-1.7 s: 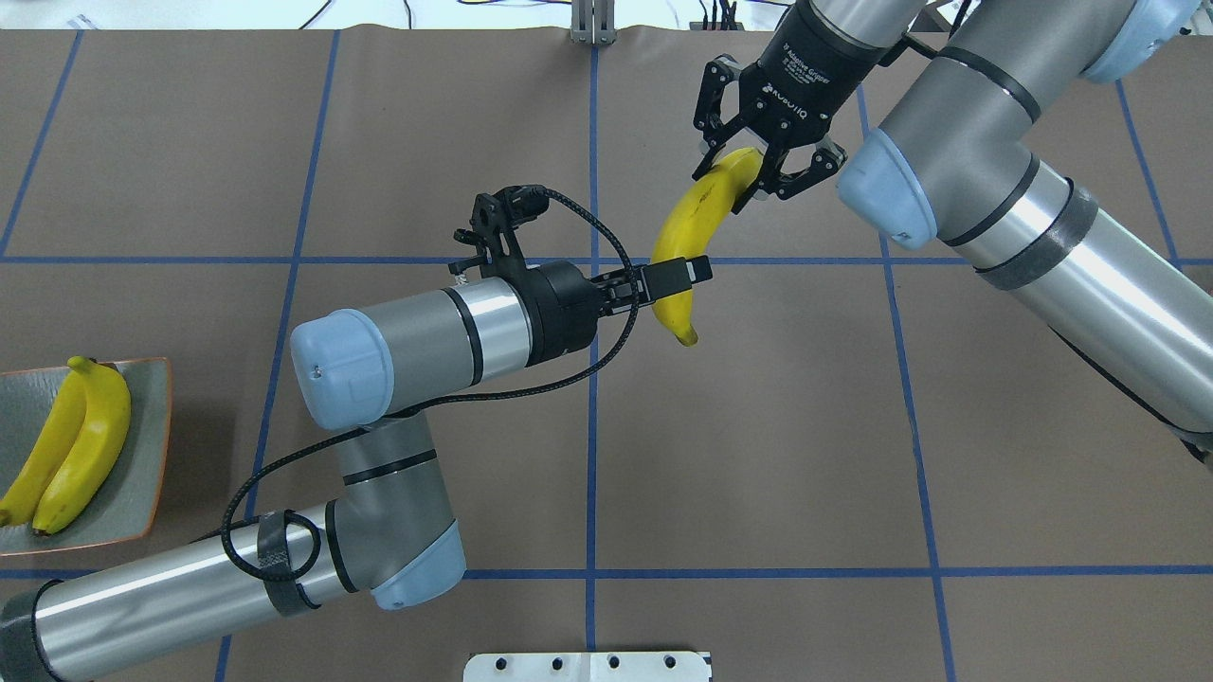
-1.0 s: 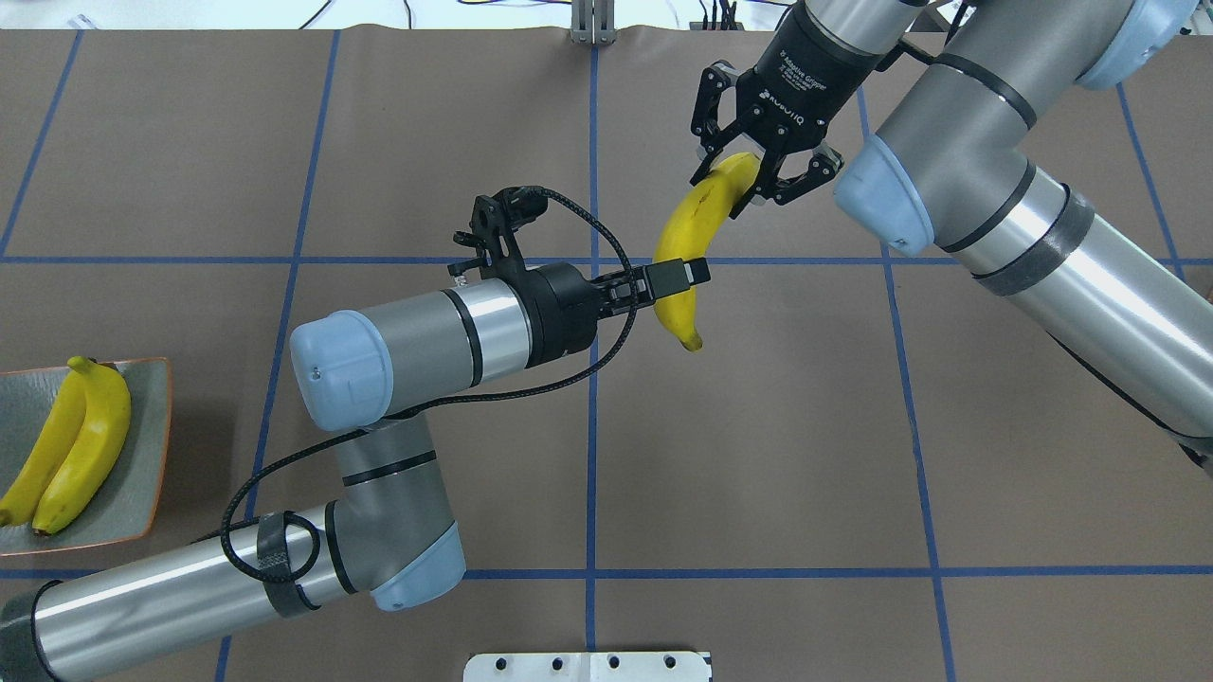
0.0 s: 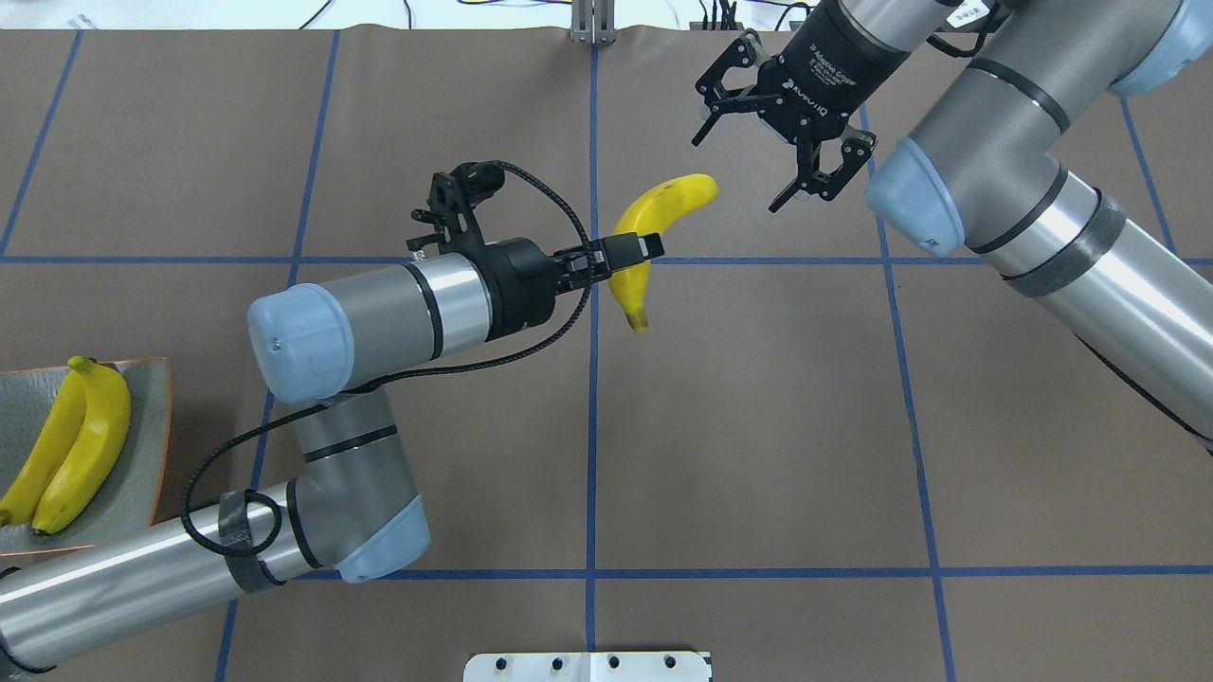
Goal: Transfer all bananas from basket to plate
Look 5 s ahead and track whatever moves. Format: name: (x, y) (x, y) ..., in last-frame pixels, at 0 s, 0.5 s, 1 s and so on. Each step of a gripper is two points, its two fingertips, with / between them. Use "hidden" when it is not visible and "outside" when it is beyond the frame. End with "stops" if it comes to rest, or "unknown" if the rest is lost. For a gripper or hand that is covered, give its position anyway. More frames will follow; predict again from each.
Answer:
yellow banana: (650, 235) (457, 201) (265, 167) (119, 182) (32, 246) (44, 307) (45, 309) (55, 325) (80, 357) (80, 364) (88, 378)
robot's left gripper: (627, 250)/(652, 241) (442, 228)/(463, 217) (174, 175)/(197, 164) (9, 190)/(44, 189) (7, 283)/(49, 292) (18, 331)/(61, 346) (7, 325)/(51, 344) (37, 352)/(78, 375) (44, 364)/(83, 388) (44, 374)/(82, 398) (49, 396)/(83, 420)
robot's right gripper: (700, 148)/(770, 207) (738, 104)/(804, 165) (776, 85)/(841, 145) (790, 85)/(855, 143) (783, 98)/(847, 153) (783, 112)/(849, 167) (790, 120)/(855, 175) (798, 129)/(863, 183) (809, 137)/(874, 191) stops

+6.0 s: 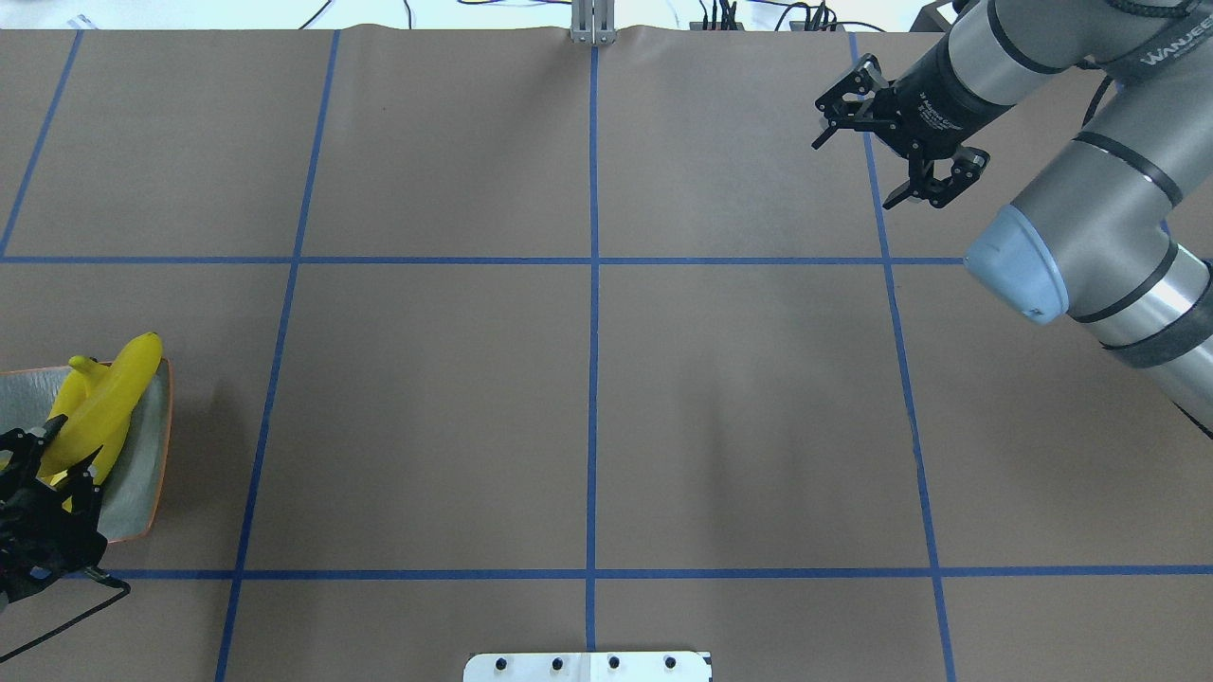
yellow banana: (102, 407) (102, 409) (105, 412) (113, 426) (112, 431) stops
robot's left gripper: (65, 417)/(95, 440) (65, 420)/(95, 443) (65, 420)/(97, 445) (56, 418)/(109, 459) (67, 428)/(134, 482) (115, 434)/(186, 493) (188, 400)/(261, 457) (236, 314)/(309, 368) (213, 249)/(283, 300) (157, 196)/(226, 246) (94, 164)/(161, 212)
robot's right gripper: (820, 146)/(885, 200) (825, 151)/(890, 205) (826, 151)/(891, 205) (826, 151)/(891, 205) (825, 152)/(890, 205) (826, 152)/(892, 204) (841, 151)/(909, 199) (886, 159)/(957, 197) (1014, 174)/(1091, 192) (1152, 168)/outside outside

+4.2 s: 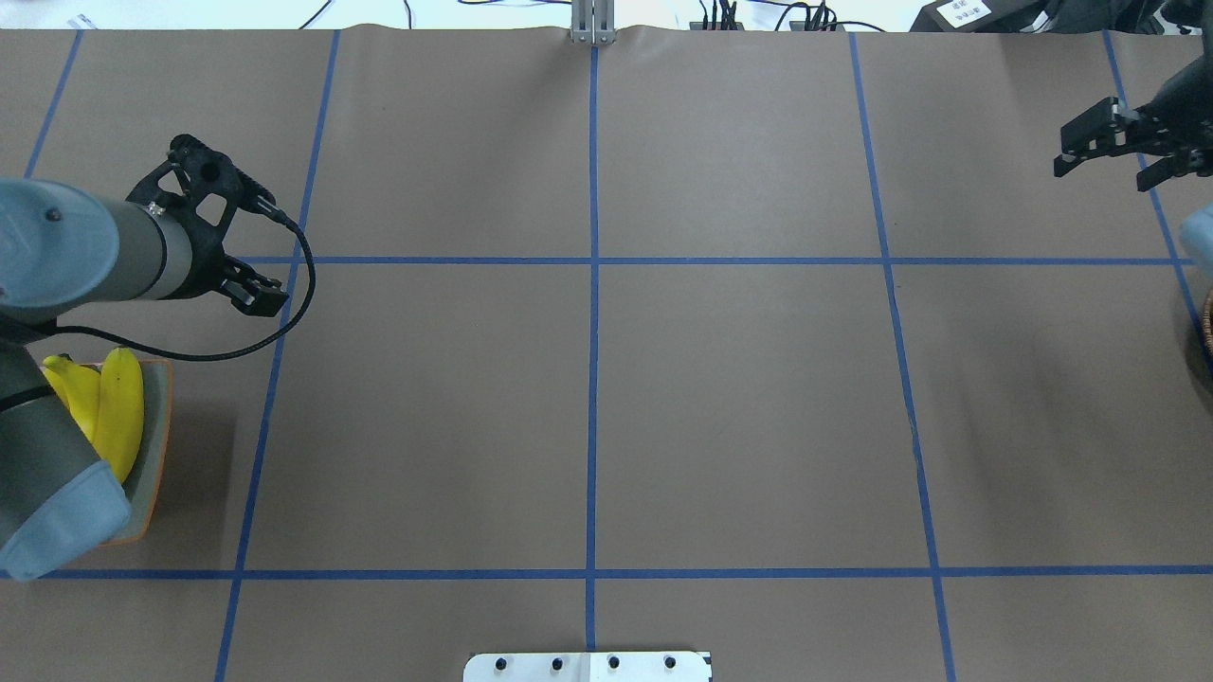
robot's left gripper: (202, 234)/(271, 284) (132, 183)/(202, 231) (86, 161)/(152, 209) (85, 161)/(151, 209) (89, 161)/(154, 209) stops
robot's right gripper: (1058, 172)/(1136, 186) (1196, 172)/outside outside outside outside outside outside outside outside outside outside

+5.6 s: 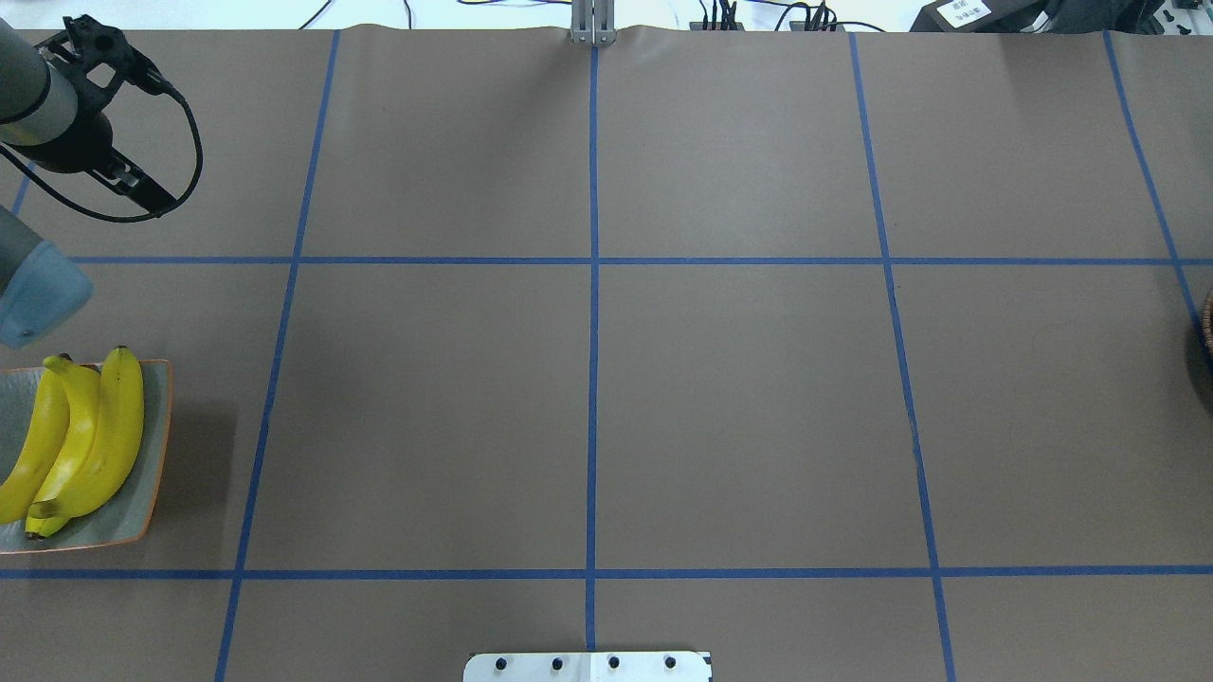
robot's left gripper: (100, 162)/(165, 208) (109, 166)/(174, 211) (113, 167)/(178, 212) (116, 167)/(181, 212) (117, 167)/(182, 211) (120, 168)/(185, 213) (131, 173)/(196, 217) (134, 174)/(199, 218) (139, 177)/(203, 220) (178, 165)/(242, 206) (292, 132)/(359, 157)

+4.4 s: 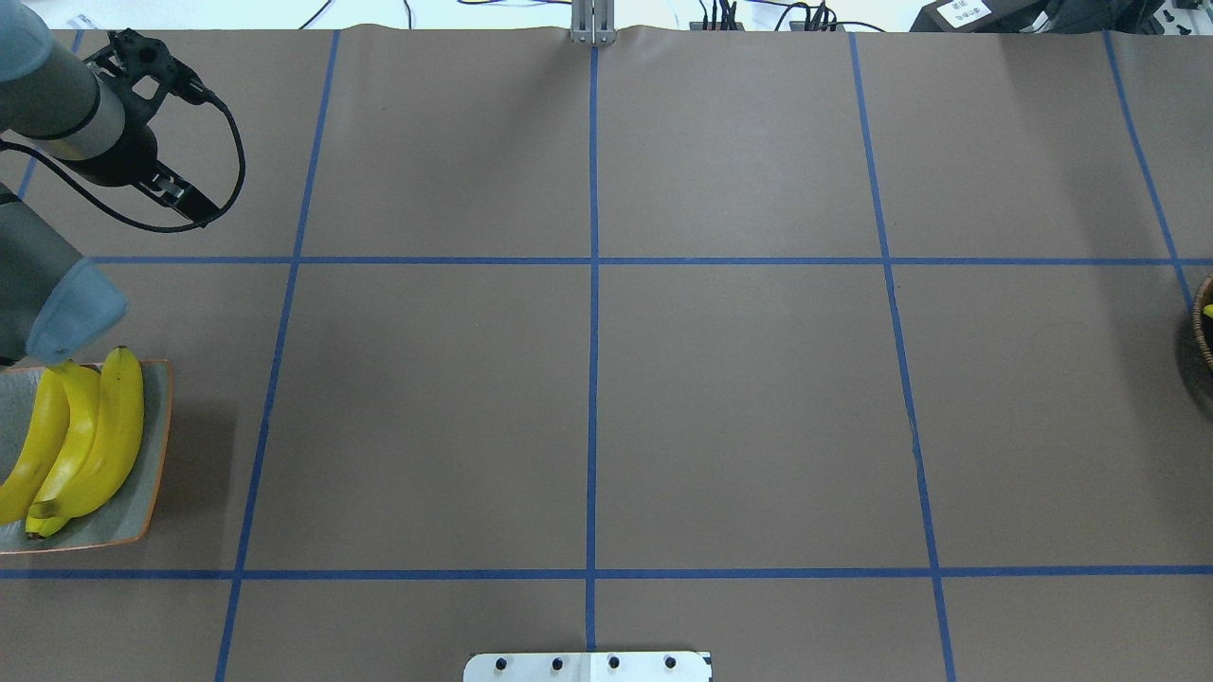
bright lemon-yellow banana: hidden hidden (1174, 160) (1083, 142) (982, 161) (900, 194) (862, 210) (823, 219) (777, 216) (743, 203) (725, 193)
robot's left gripper: (168, 167)/(232, 209) (279, 134)/(347, 162) (373, 133)/(437, 139) (478, 178)/(535, 167) (581, 217)/(636, 198) (639, 229)/(692, 205) (663, 250)/(715, 227) (664, 267)/(710, 245) (660, 262)/(701, 236) (658, 255)/(698, 227) (654, 246)/(694, 217)
robot's right gripper: outside outside outside (1118, 77)/(1146, 82) (1010, 101)/(1037, 109) (924, 146)/(952, 158) (898, 158)/(925, 170) (861, 172)/(888, 185) (815, 169)/(842, 183) (787, 163)/(815, 178) (772, 156)/(799, 174)

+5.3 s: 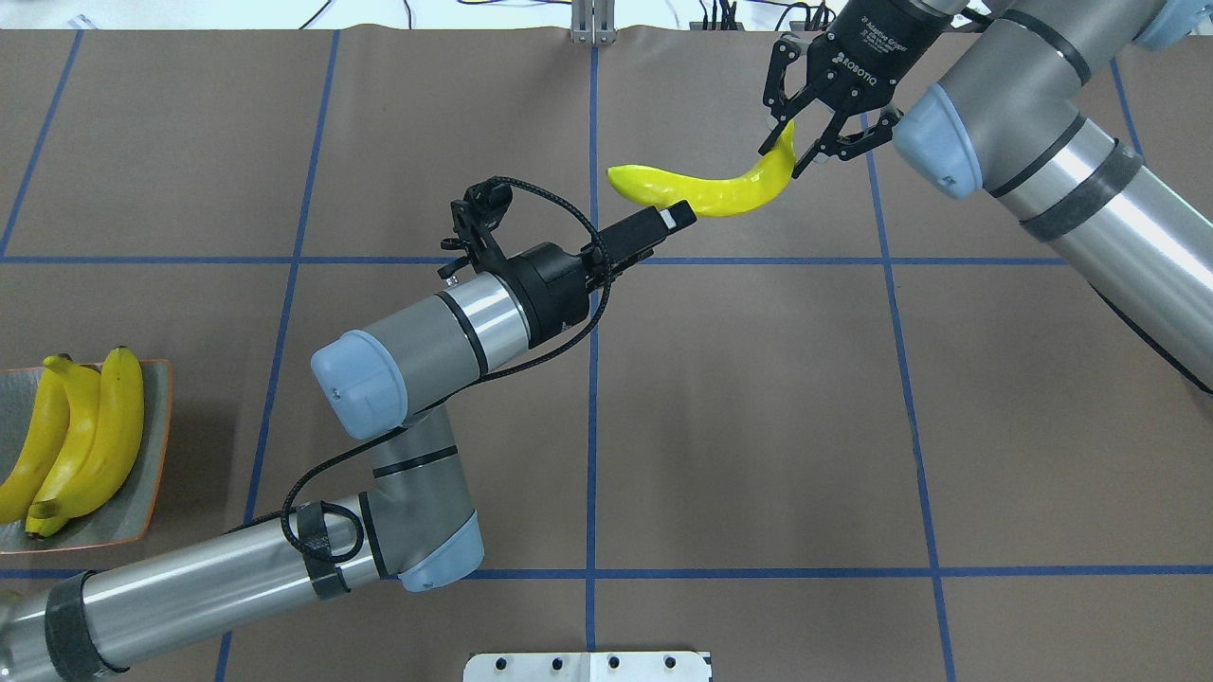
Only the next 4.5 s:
bright lemon-yellow banana: (715, 188) (709, 194) (708, 199) (707, 201) (709, 202) (712, 203) (713, 203) (712, 203) (705, 206) (692, 209)
robot's left gripper: (652, 240)/(691, 209) (647, 221)/(684, 185) (642, 208)/(677, 172) (650, 204)/(677, 173) (654, 201)/(677, 173) (658, 199)/(680, 173) (664, 195)/(679, 177) (664, 197)/(679, 178) (664, 197)/(678, 178) (648, 202)/(663, 183)
robot's right gripper: (766, 155)/(793, 174) (761, 161)/(788, 180) (759, 169)/(786, 188) (758, 169)/(785, 188) (761, 171)/(787, 190) (763, 172)/(790, 191) (763, 173)/(790, 192) (759, 168)/(793, 192) (748, 147)/(818, 196) (754, 118)/(824, 171)

